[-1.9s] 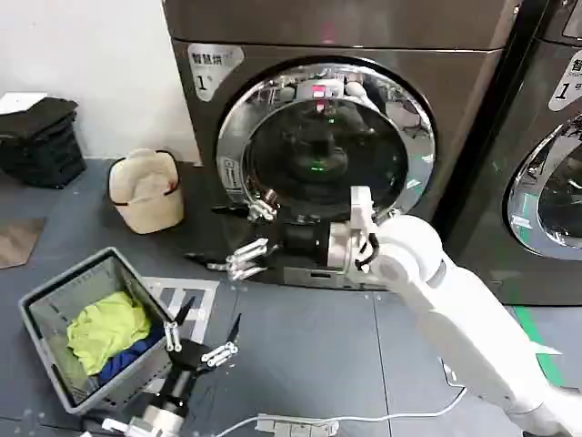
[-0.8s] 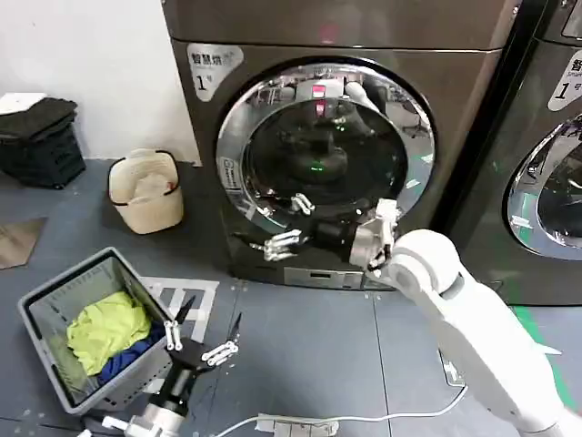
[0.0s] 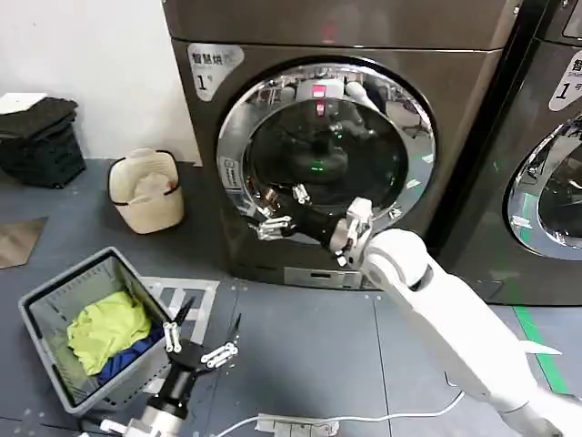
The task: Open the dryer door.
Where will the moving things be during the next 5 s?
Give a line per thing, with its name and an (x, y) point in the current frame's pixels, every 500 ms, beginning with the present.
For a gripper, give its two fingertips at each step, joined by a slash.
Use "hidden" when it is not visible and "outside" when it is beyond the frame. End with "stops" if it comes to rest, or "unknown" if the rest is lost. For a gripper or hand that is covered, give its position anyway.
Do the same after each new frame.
right gripper: (266, 184)/(239, 215) (273, 179)/(241, 206) (275, 176)/(239, 200) (271, 174)/(237, 197) (270, 171)/(236, 193) (267, 168)/(234, 189) (264, 168)/(231, 189) (257, 166)/(225, 188) (252, 165)/(219, 187) (244, 166)/(213, 187) (239, 168)/(208, 190)

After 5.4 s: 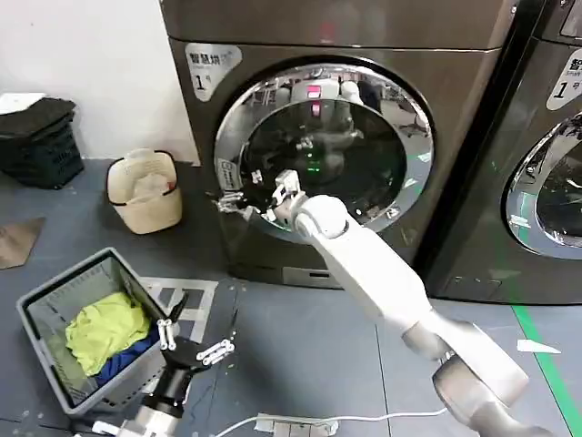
round chrome and glass dryer door: (323, 154) (317, 159) (311, 164) (306, 171) (304, 179) (306, 188) (315, 198) (332, 209) (345, 216) (348, 219) (352, 221)
left gripper: (188, 291)/(236, 309) (175, 289)/(224, 304) (161, 286)/(211, 299) (133, 272)/(183, 282) (103, 252)/(153, 259) (111, 236)/(159, 246) (137, 226)/(180, 242) (166, 222)/(205, 244) (200, 221)/(238, 255) (240, 231)/(272, 279) (271, 236)/(298, 294)
right gripper: (235, 169)/(204, 192) (228, 179)/(198, 208) (221, 188)/(192, 225) (218, 204)/(190, 246) (219, 223)/(193, 270) (228, 239)/(206, 295) (242, 256)/(231, 322) (266, 276)/(266, 344) (298, 291)/(307, 361) (334, 311)/(349, 384) (385, 322)/(398, 388)

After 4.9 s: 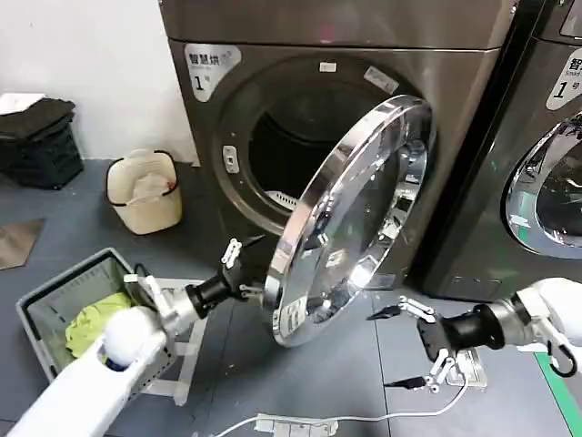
round chrome and glass dryer door: (349, 219) (364, 229) (382, 239) (410, 249) (441, 258) (477, 262) (508, 262) (527, 250) (531, 233) (531, 224) (528, 222)
left gripper: (266, 235)/(293, 292) (290, 240)/(318, 301) (315, 244)/(344, 307) (344, 247)/(370, 302) (373, 249)/(398, 298) (404, 246)/(426, 299) (433, 238)/(452, 295) (449, 231)/(473, 280) (435, 223)/(458, 266) (424, 221)/(448, 263) (444, 227)/(480, 275)
right gripper: (366, 319)/(382, 385) (461, 337)/(461, 398) (537, 351)/(525, 408) outside outside outside outside outside outside outside outside

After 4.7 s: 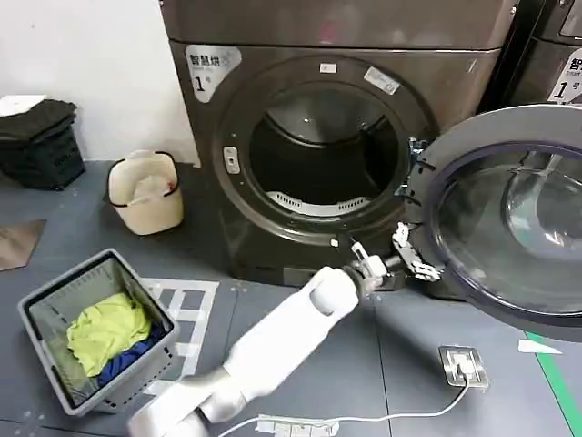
left gripper: (426, 222)/(452, 265) (457, 229)/(498, 282) (343, 230)/(384, 264) (229, 230)/(269, 247) (182, 247)/(215, 261) (135, 263)/(161, 275) (97, 279)/(118, 290) (98, 296)/(115, 304) (98, 313)/(112, 318) (103, 320)/(116, 323) (107, 323)/(117, 325)

